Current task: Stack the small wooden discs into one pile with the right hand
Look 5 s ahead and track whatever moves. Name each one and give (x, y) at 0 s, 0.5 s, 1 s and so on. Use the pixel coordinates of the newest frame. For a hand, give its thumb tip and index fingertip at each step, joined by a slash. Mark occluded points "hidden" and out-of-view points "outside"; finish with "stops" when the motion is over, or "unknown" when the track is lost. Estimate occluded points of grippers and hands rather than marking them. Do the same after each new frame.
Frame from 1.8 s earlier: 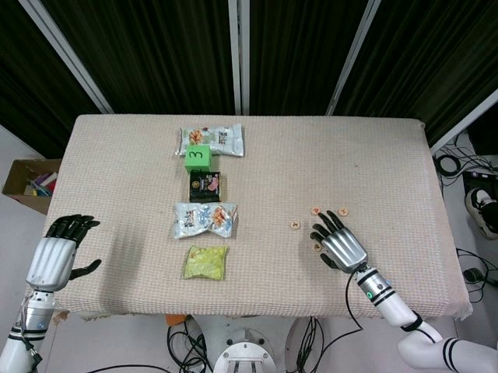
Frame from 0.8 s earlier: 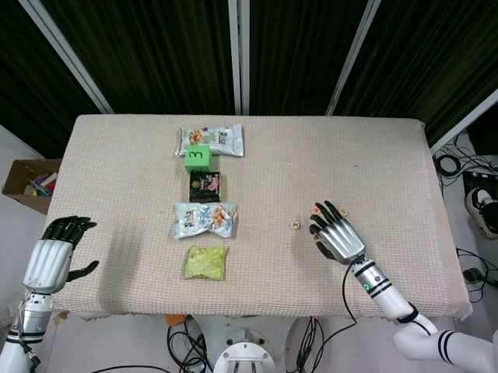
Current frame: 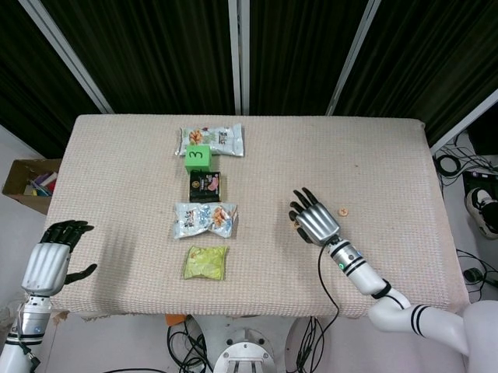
round wooden disc: hidden hidden hidden (315, 211) (315, 211) (315, 211) (313, 210) (305, 218) (299, 223) stops
right robot hand: (298, 229)/(293, 219) (297, 229)/(293, 220) (298, 229)/(292, 219) (307, 225)/(299, 209) (315, 219)/(308, 203) (317, 216)/(312, 204) (315, 215)/(312, 204) (307, 223)/(303, 212) (301, 228)/(295, 218) (299, 228)/(293, 217) (301, 227)/(293, 213)

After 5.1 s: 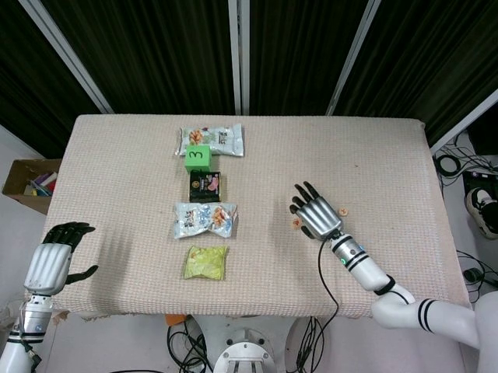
round wooden disc: (343, 211) (343, 211) (343, 211) (337, 210) (321, 214) (301, 220) (297, 222) stops
right robot hand: (302, 227)/(293, 212) (345, 220)/(339, 203) (347, 219)/(343, 205) (338, 217)/(335, 205) (322, 219)/(318, 209) (304, 226)/(298, 215) (299, 227)/(294, 217) (298, 227)/(292, 217) (306, 226)/(298, 211) (333, 238)/(325, 218) (356, 256)/(352, 241)

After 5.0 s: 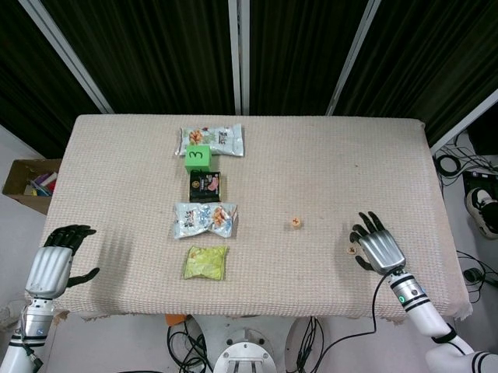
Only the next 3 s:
round wooden disc: (352, 249) (351, 248) (337, 228) (310, 222) (298, 220) stops
right robot hand: (356, 256)/(352, 241) (351, 255)/(348, 242) (337, 235)/(333, 222) (311, 227)/(306, 216) (299, 226)/(294, 215) stops

